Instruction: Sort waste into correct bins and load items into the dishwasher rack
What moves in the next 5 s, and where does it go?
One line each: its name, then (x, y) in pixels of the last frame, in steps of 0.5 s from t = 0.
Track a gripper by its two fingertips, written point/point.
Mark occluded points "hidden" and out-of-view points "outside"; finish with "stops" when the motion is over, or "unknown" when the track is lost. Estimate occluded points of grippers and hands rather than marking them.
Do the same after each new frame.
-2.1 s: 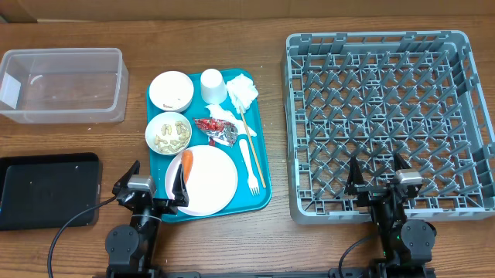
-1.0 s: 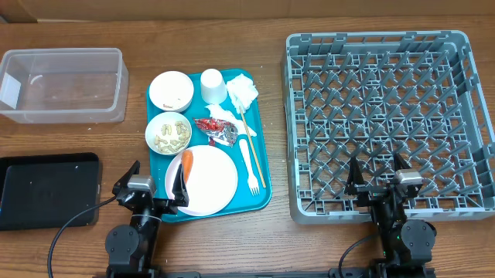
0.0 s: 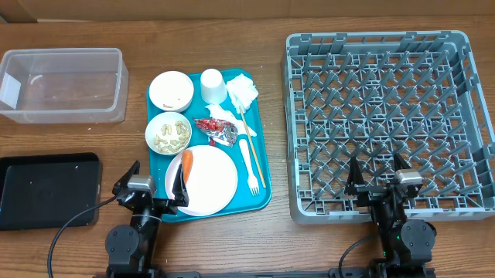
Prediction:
robot's left gripper: (139, 162)/(180, 165) (139, 162)/(180, 165) (139, 162)/(180, 165) (145, 161)/(185, 166) (190, 168)/(217, 194) (167, 172)/(204, 191) (172, 150)/(207, 161) (170, 123)/(206, 118) (167, 130)/(206, 128) (171, 140)/(207, 141) (171, 136)/(197, 138)

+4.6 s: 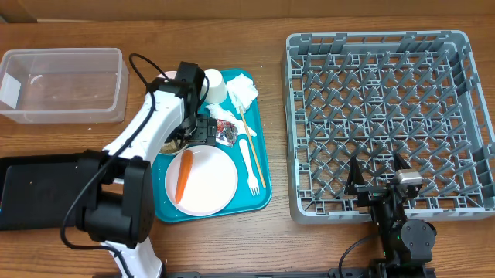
white bowl: (168, 133) (168, 133) (168, 133) (165, 130) (163, 128) (125, 143) (78, 162) (51, 172) (52, 167) (52, 162) (51, 158)
peanuts and food scraps: (171, 137) (171, 137) (171, 137) (167, 135) (164, 132) (125, 147) (77, 166) (50, 178) (54, 180) (58, 182) (61, 188)
robot's left gripper: (171, 139)/(207, 140) (170, 136)/(195, 138) (178, 135)/(191, 136) (188, 138)/(189, 138) (184, 133)/(185, 133) (154, 116)/(154, 116) (70, 131)/(70, 131) (55, 157)/(55, 157) (64, 151)/(64, 151) (40, 151)/(40, 151) (38, 148)/(38, 148)

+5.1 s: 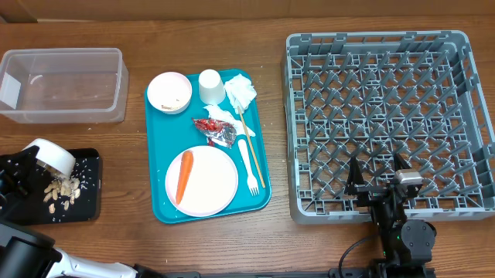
white bowl: (50, 158) (49, 156) (47, 160) (35, 161) (32, 159) (33, 160) (52, 140) (106, 125) (144, 128) (156, 131) (162, 134)
robot's left gripper: (37, 148)/(37, 148) (34, 146)/(34, 145) (33, 151)/(33, 151) (20, 154)/(20, 154) (19, 154)/(19, 154) (15, 152)/(15, 152) (34, 135)/(34, 135) (134, 113)/(134, 113) (169, 117)/(169, 117) (174, 125)/(174, 125) (184, 128)/(184, 128)

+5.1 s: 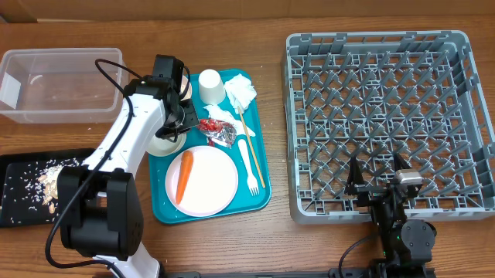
pink bowl: (169, 93) (169, 93) (169, 93) (169, 93) (169, 93) (168, 93) (162, 89) (152, 80) (97, 93) (25, 142) (37, 160)
robot's left gripper: (184, 127)/(184, 127) (182, 129)/(186, 127) (172, 88)/(193, 83) (177, 94)/(197, 94) (175, 96)/(195, 99) (180, 98)/(190, 99) (181, 98)/(181, 98) (180, 67)/(180, 67) (97, 76)/(97, 76) (24, 121)/(24, 121) (43, 143)/(44, 143)

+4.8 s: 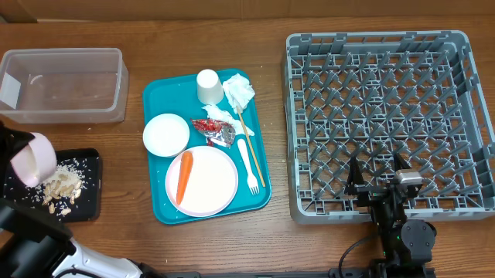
pink bowl: (32, 160) (44, 161) (56, 162) (61, 164) (57, 168) (53, 172) (52, 171) (51, 168) (51, 164) (54, 161) (55, 159)
robot's left gripper: (33, 137)/(33, 136) (60, 140)/(60, 140) (58, 140)/(58, 140) (43, 155)/(43, 154) (40, 153)/(40, 153) (41, 159)/(41, 159) (38, 153)/(38, 153) (39, 154)/(39, 154) (38, 153)/(38, 153) (39, 149)/(39, 149) (41, 150)/(41, 149)

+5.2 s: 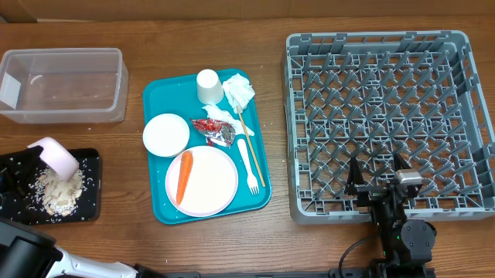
pink bowl: (55, 158) (56, 149) (58, 158) (74, 142) (95, 120) (132, 85) (153, 75) (158, 90) (164, 97) stops
robot's left gripper: (41, 148)/(41, 147) (39, 142)/(39, 141) (44, 149)/(44, 149) (49, 145)/(49, 145) (88, 104)/(88, 104) (147, 70)/(147, 70) (172, 67)/(172, 67) (179, 84)/(179, 84) (182, 93)/(186, 92) (178, 90)/(184, 88) (178, 84)/(200, 79)

